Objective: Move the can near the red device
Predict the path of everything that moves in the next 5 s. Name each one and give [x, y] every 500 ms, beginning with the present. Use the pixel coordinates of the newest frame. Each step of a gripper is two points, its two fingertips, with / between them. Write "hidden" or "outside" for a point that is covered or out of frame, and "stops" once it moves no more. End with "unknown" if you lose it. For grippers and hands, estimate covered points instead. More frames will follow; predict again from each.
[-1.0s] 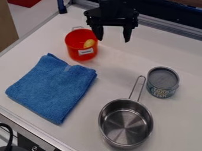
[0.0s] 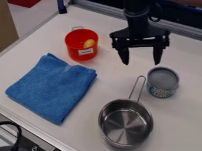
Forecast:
tuna fish can: [163, 82] [163, 82] [163, 82] [163, 82] [163, 81] [167, 75] [169, 69] [163, 63] [150, 55] [133, 45] [124, 41]
black gripper: [127, 65]/[157, 65] [143, 81]/[174, 84] [151, 97]/[182, 103] [153, 100]/[182, 107] [154, 97]/[183, 104] [159, 91]/[188, 95] [161, 84]/[188, 83] [158, 78]/[182, 73] [145, 68]/[168, 62] [129, 57]/[150, 51] [128, 53]/[150, 48]

